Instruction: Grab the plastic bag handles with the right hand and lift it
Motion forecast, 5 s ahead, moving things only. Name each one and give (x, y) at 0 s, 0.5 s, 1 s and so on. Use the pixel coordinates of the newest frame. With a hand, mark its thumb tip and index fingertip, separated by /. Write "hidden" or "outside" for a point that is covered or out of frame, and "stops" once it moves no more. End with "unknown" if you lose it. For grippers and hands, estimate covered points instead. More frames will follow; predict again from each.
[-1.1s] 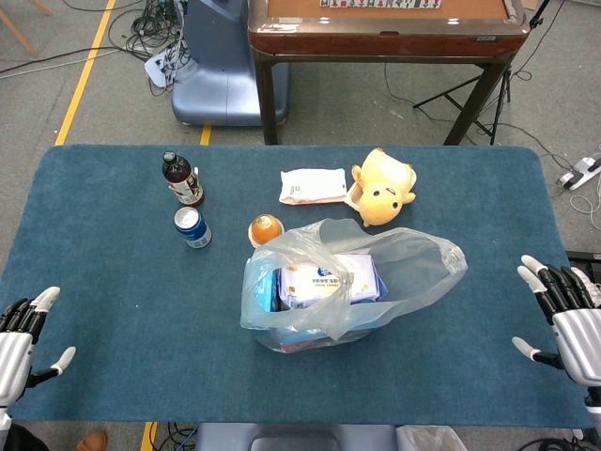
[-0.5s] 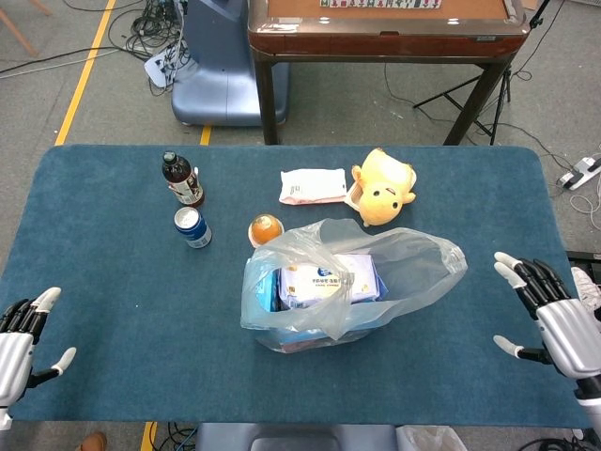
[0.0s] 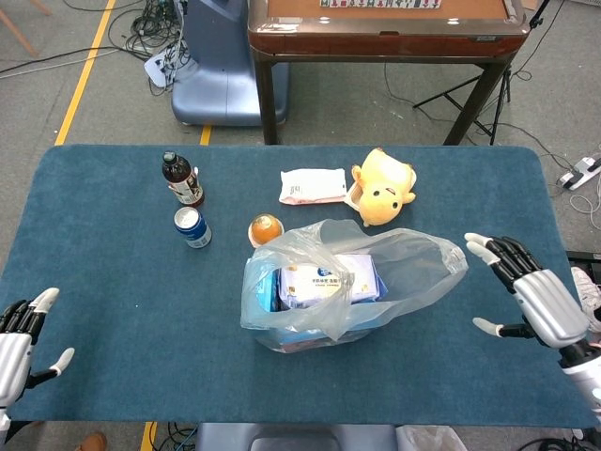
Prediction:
clear plastic bag with tissue packs: (336, 285) (332, 281) (323, 282) (321, 285) (323, 288) (318, 290) (312, 298) stops
left robot hand: (72, 350)/(56, 290) (69, 351)/(53, 292) (64, 355)/(47, 295) (62, 356)/(44, 296) (63, 355)/(45, 295) (60, 356)/(42, 296) stops
right robot hand: (475, 320)/(468, 244) (428, 345)/(402, 270) (399, 353)/(365, 277) (399, 345)/(367, 272) (408, 343)/(377, 271) (374, 356)/(340, 287) (346, 370)/(304, 298) (349, 370)/(303, 298) (330, 381)/(278, 322) (330, 370)/(279, 328) (336, 345)/(286, 308)

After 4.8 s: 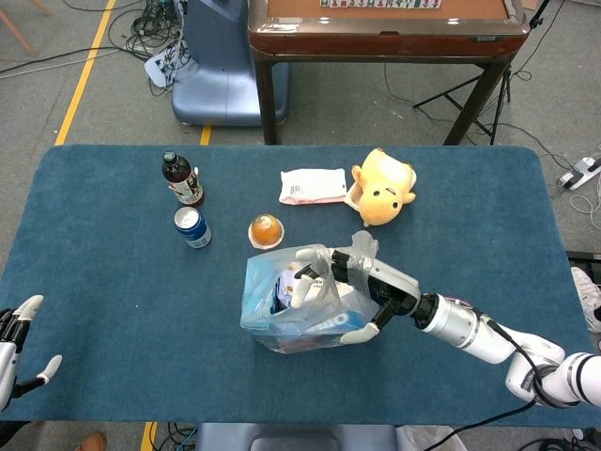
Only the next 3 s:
clear plastic bag with tissue packs: (310, 297) (309, 297) (308, 297) (310, 293) (313, 288) (322, 280) (333, 282)
right robot hand: (342, 339)/(295, 305) (328, 353)/(273, 312) (324, 346)/(281, 326) (330, 308)/(318, 290) (337, 271)/(338, 257) (324, 234)/(346, 261) (309, 223)/(337, 256)

